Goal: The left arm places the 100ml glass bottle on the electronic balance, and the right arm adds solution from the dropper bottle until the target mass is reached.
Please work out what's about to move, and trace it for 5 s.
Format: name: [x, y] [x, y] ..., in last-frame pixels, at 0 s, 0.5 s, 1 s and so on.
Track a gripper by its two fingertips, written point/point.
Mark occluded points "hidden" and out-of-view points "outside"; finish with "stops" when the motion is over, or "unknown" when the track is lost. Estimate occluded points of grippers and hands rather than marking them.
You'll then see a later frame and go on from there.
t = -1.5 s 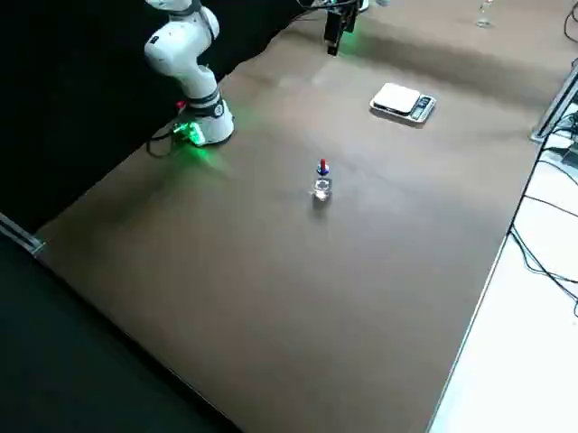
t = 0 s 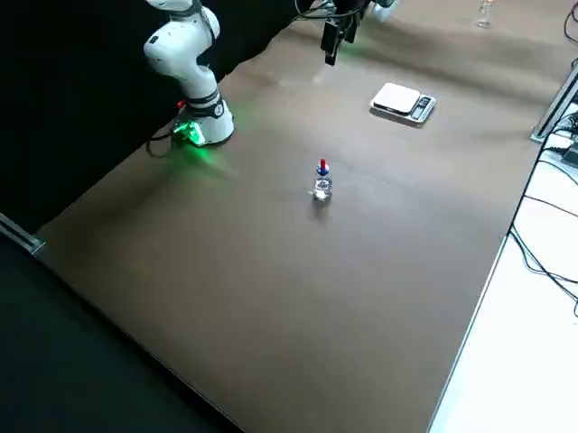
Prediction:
clear glass bottle with orange rim: [485, 13] [485, 13] [485, 13] [485, 13] [485, 13] [485, 12] [485, 11] [485, 11] [479, 13] [473, 14] [459, 24]
robot's left gripper: outside outside [489, 0]/outside [485, 2]/outside [485, 3]/outside [487, 3]/outside [486, 4]/outside [487, 4]/outside outside outside [463, 15]/[463, 8]
robot's right gripper: [330, 64]/[347, 43] [330, 102]/[345, 85] [330, 147]/[342, 133] [326, 160]/[335, 150] [323, 162]/[330, 153] [319, 165]/[327, 157] [321, 168]/[327, 162] stops

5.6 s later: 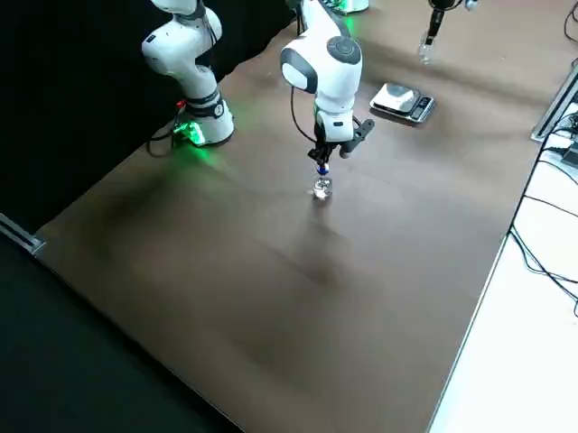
dropper with red bulb: [322, 171] [324, 169] [324, 167] [325, 165] [325, 163] [326, 161] [326, 158] [327, 156] [327, 154] [328, 152] [330, 144]
clear glass bottle with orange rim: [425, 51] [410, 72] [407, 76] [404, 80] stops
robot's left gripper: [429, 41]/[430, 34] [412, 63]/[413, 57] [403, 70]/[404, 64] [402, 73]/[403, 67] [405, 73]/[405, 66] [416, 67]/[415, 57] [468, 9]/[465, 1] outside outside outside outside
robot's right gripper: [321, 164]/[324, 161] [325, 161]/[328, 158] [324, 159]/[327, 156] [325, 158]/[328, 155] [326, 155]/[329, 152] [326, 154]/[329, 151] [327, 151]/[330, 148] [328, 149]/[331, 147] [329, 146]/[332, 143] [329, 145]/[331, 142] [330, 137]/[333, 134]

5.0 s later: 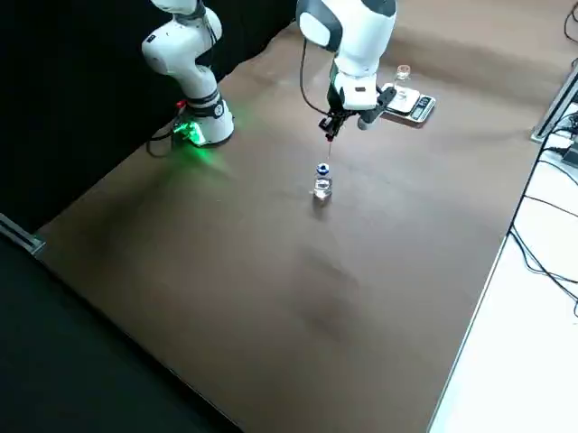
dropper with red bulb: [330, 144] [338, 128] [347, 112] [355, 97] [362, 86] [368, 75] [376, 64] [385, 52] [393, 47] [399, 44] [404, 42]
robot's right gripper: [330, 137]/[333, 134] [339, 125]/[342, 122] [346, 104]/[349, 102] [356, 90]/[359, 88] [363, 78]/[366, 75] [368, 68]/[372, 66] [376, 53]/[379, 51] [383, 45]/[387, 43] [391, 40]/[395, 38] [401, 35]/[405, 33] [406, 32]/[409, 30]

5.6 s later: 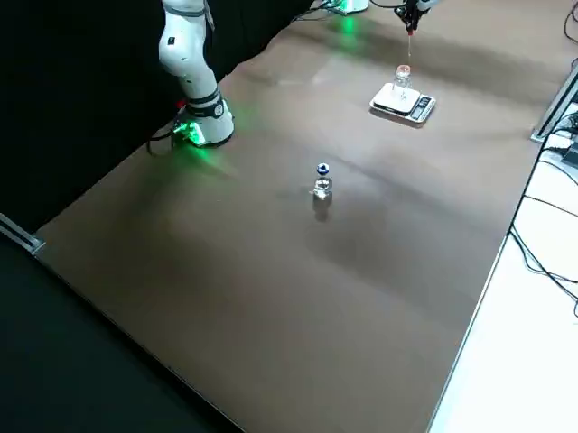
robot's right gripper: [409, 30]/[412, 28] [408, 34]/[411, 32] [407, 39]/[410, 37] stops

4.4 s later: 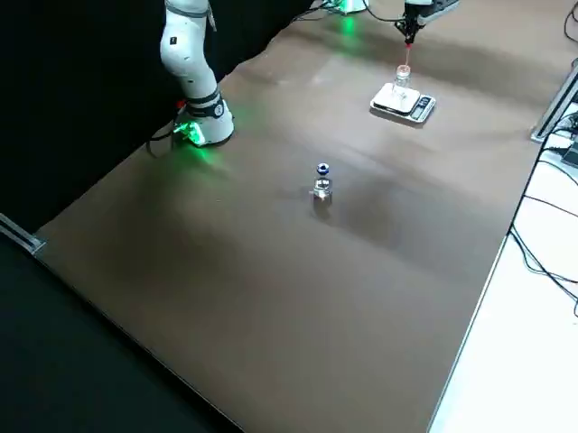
dropper with red bulb: [408, 50] [410, 48] [411, 46] [408, 53] [406, 61] [399, 72] [376, 98] [353, 123] [340, 135] [326, 147] [326, 149]
robot's right gripper: [408, 42]/[409, 41] [410, 40]/[411, 40] [412, 38]/[413, 37] [414, 34]/[415, 33] [407, 43]/[408, 43] [398, 69]/[400, 68] [378, 89]/[379, 88] [356, 114]/[357, 113] [338, 129]/[340, 128] [327, 139]/[329, 138] [325, 141]/[327, 140]

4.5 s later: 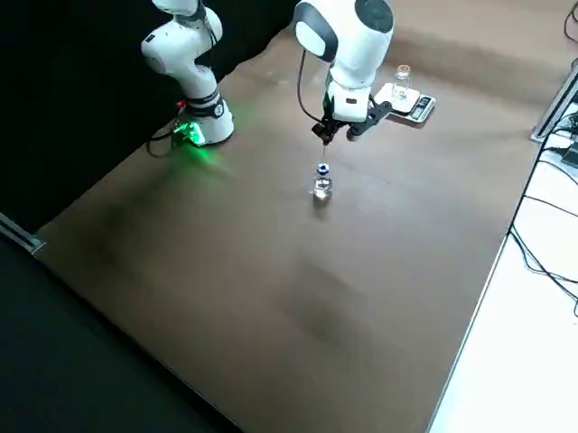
dropper with red bulb: [325, 148] [326, 149] [327, 150] [325, 152] [324, 153] [325, 154] [326, 156] [325, 157] stops
robot's right gripper: [327, 140]/[328, 139] [326, 141]/[327, 140] [329, 142]/[330, 141] [325, 143]/[326, 142] [326, 146]/[327, 145] [327, 148]/[328, 147] [329, 148]/[330, 147] [325, 149]/[326, 148] [325, 150]/[326, 149] stops

